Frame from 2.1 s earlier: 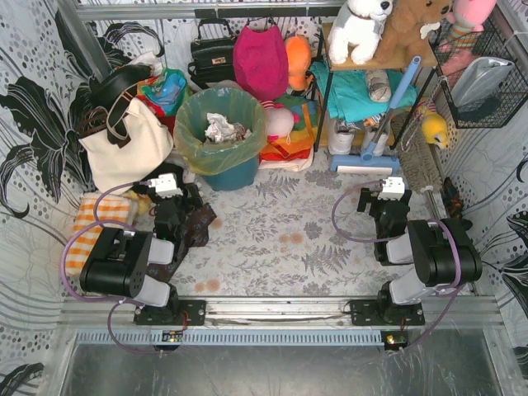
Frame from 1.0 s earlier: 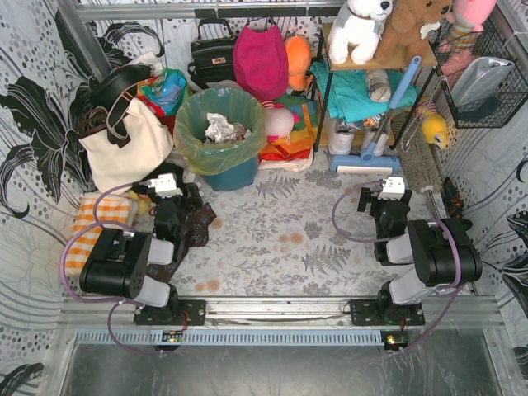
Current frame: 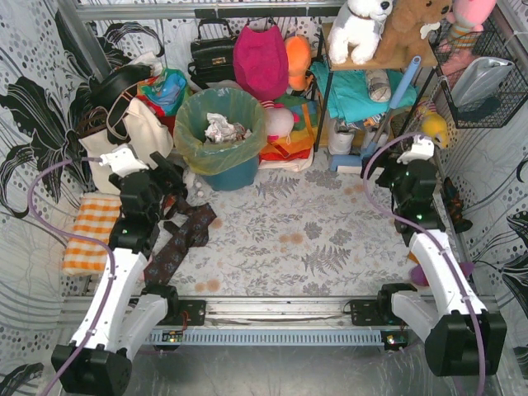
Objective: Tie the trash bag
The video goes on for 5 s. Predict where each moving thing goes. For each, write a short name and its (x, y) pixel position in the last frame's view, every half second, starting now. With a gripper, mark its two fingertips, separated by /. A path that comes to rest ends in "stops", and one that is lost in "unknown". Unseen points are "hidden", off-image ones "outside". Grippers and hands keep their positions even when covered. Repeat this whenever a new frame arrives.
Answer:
teal trash bin: (222, 139) (222, 139) (222, 139) (222, 139) (222, 139) (222, 139) (222, 139) (222, 140) (224, 141) (233, 148) (257, 169)
yellow translucent trash bag: (220, 131) (220, 131) (220, 131) (220, 131) (220, 131) (220, 131) (221, 131) (221, 131) (223, 133) (231, 141) (256, 165)
robot's left gripper: (142, 175)/(170, 162) (143, 194)/(173, 183) (150, 208)/(178, 196) (143, 182)/(171, 167) (150, 146)/(174, 128) (164, 146)/(184, 127) (173, 141)/(184, 130) (182, 137)/(185, 133) (185, 137)/(187, 135) (188, 152)/(191, 150) (219, 171)/(222, 169)
robot's right gripper: (364, 157)/(391, 162) (318, 126)/(342, 133) (270, 108)/(289, 113) (263, 108)/(280, 110) (265, 105)/(279, 106) (257, 107)/(270, 107) (254, 112)/(265, 112) (254, 112)/(260, 112) (256, 112)/(257, 112) (263, 132)/(264, 132) (299, 162)/(301, 162)

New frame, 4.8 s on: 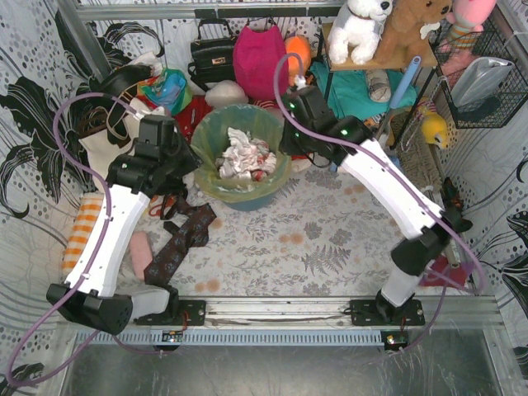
teal trash bin: (243, 158) (284, 189) (286, 210) (283, 220) (284, 218) stops
yellow translucent trash bag: (241, 153) (283, 188) (285, 210) (283, 220) (284, 214) (284, 212) stops
robot's left gripper: (200, 162)/(203, 161) (246, 193)/(249, 193) (239, 218)/(242, 217) (238, 230)/(241, 229) (232, 221)/(246, 218) (213, 202)/(234, 196) (205, 239)/(222, 231) (222, 235)/(237, 228) (227, 240)/(241, 233) (229, 243)/(241, 238) (236, 240)/(246, 236)
robot's right gripper: (280, 147)/(281, 147) (328, 189)/(329, 189) (327, 217)/(328, 217) (326, 226)/(327, 227) (321, 218)/(331, 219) (325, 196)/(342, 198) (330, 185)/(344, 188) (324, 175)/(336, 177) (320, 174)/(332, 176) (317, 177)/(330, 180) (320, 179)/(332, 182)

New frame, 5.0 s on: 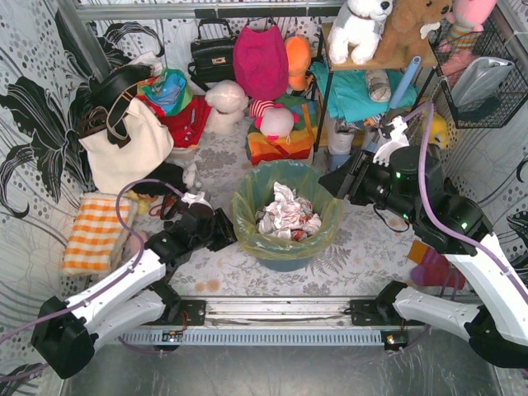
teal trash bin: (286, 216) (286, 216) (295, 214) (282, 210) (271, 210) stops
yellow translucent trash bag: (287, 210) (286, 210) (296, 208) (282, 204) (270, 204) (271, 204) (271, 204) (271, 204) stops
robot's left gripper: (236, 241)/(245, 236) (238, 233)/(238, 232) (242, 221)/(242, 221) (236, 215)/(237, 215) (228, 212)/(229, 212) (227, 214)/(227, 213) (227, 214)/(228, 214) (227, 214)/(228, 214) (228, 215)/(228, 215) (227, 215)/(228, 215) (221, 217)/(221, 217)
robot's right gripper: (320, 180)/(332, 182) (335, 191)/(347, 194) (345, 216)/(354, 219) (318, 204)/(325, 207) (305, 189)/(321, 194) (342, 178)/(358, 186) (323, 213)/(334, 218) (316, 213)/(323, 216) (310, 219)/(317, 222) (311, 222)/(312, 223) (319, 213)/(319, 213)

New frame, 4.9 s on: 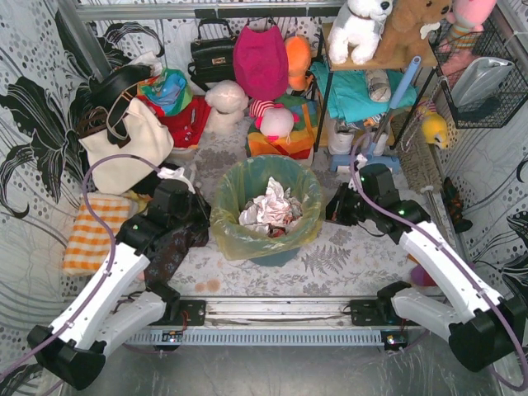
teal trash bin: (269, 211) (270, 215) (270, 219) (268, 225) (266, 228) (266, 228) (265, 227) (265, 227) (267, 227) (269, 224) (275, 208)
yellow translucent trash bag: (267, 207) (269, 206) (269, 211) (266, 216) (266, 218) (266, 219) (263, 217) (264, 218) (266, 218) (269, 212) (271, 195)
robot's left gripper: (222, 218)/(222, 218) (217, 209)/(217, 209) (211, 211)/(211, 211) (213, 203)/(213, 203) (219, 206)/(219, 206) (219, 206)/(219, 206) (219, 208)/(219, 208) (219, 208)/(219, 208) (216, 208)/(216, 208) (219, 197)/(219, 197) (227, 180)/(227, 180)
robot's right gripper: (317, 216)/(317, 216) (325, 198)/(325, 198) (330, 203)/(330, 203) (327, 192)/(327, 192) (332, 199)/(334, 200) (320, 228)/(331, 232) (311, 229)/(318, 232) (311, 231)/(315, 232) (318, 219)/(318, 219) (321, 197)/(321, 197) (317, 176)/(317, 176)

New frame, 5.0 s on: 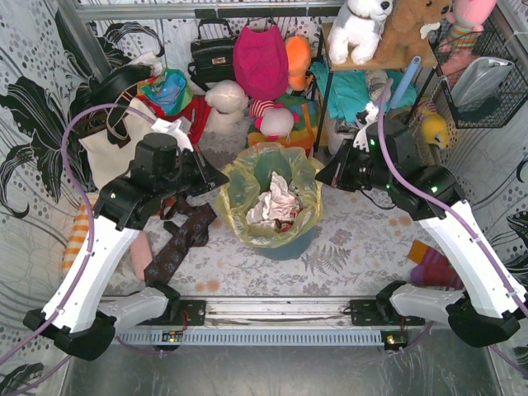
teal trash bin: (276, 207) (277, 211) (277, 212) (275, 217) (275, 229) (274, 221) (273, 212) stops
yellow translucent trash bag: (271, 195) (273, 199) (271, 202) (271, 205) (272, 209) (271, 199) (270, 189) (267, 183) stops
robot's left gripper: (227, 179)/(227, 179) (236, 188)/(236, 188) (250, 182)/(250, 182) (242, 160)/(242, 160) (222, 143)/(222, 143) (226, 138)/(226, 138) (232, 133)/(232, 133) (223, 107)/(223, 107) (214, 113)/(214, 113) (200, 134)/(200, 134) (200, 123)/(207, 122)
robot's right gripper: (317, 176)/(317, 176) (297, 196)/(297, 196) (274, 184)/(274, 184) (291, 145)/(291, 145) (320, 132)/(320, 132) (313, 123)/(313, 123) (299, 131)/(299, 131) (288, 101)/(288, 101) (297, 114)/(297, 114) (320, 134)/(320, 134) (318, 128)/(321, 128)

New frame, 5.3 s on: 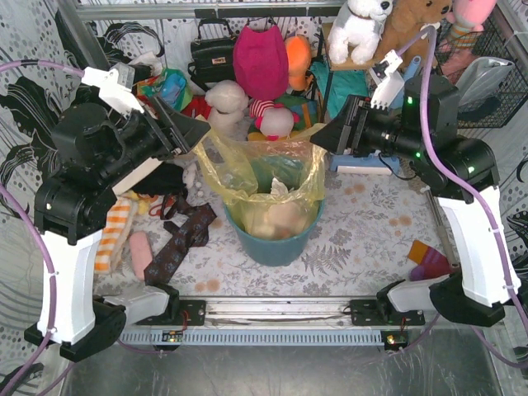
yellow translucent trash bag: (266, 180) (267, 181) (273, 179) (277, 183) (279, 187) (280, 188) (279, 187) (279, 186) (276, 181) (271, 179) (270, 182)
robot's left gripper: (189, 129)/(207, 125) (204, 146)/(218, 143) (213, 138)/(218, 138) (212, 112)/(216, 113) (203, 129)/(220, 127) (248, 139)/(255, 136) (260, 133)/(265, 131) (272, 131)/(274, 130) (239, 106)/(239, 106) (217, 121)/(217, 121) (216, 105)/(216, 105)
robot's right gripper: (313, 138)/(328, 138) (308, 156)/(321, 157) (307, 130)/(307, 130) (300, 106)/(300, 106) (301, 134)/(301, 134) (302, 132)/(302, 132) (302, 132)/(302, 132) (302, 131)/(302, 131) (305, 100)/(305, 100) (312, 126)/(312, 126) (305, 83)/(305, 83)

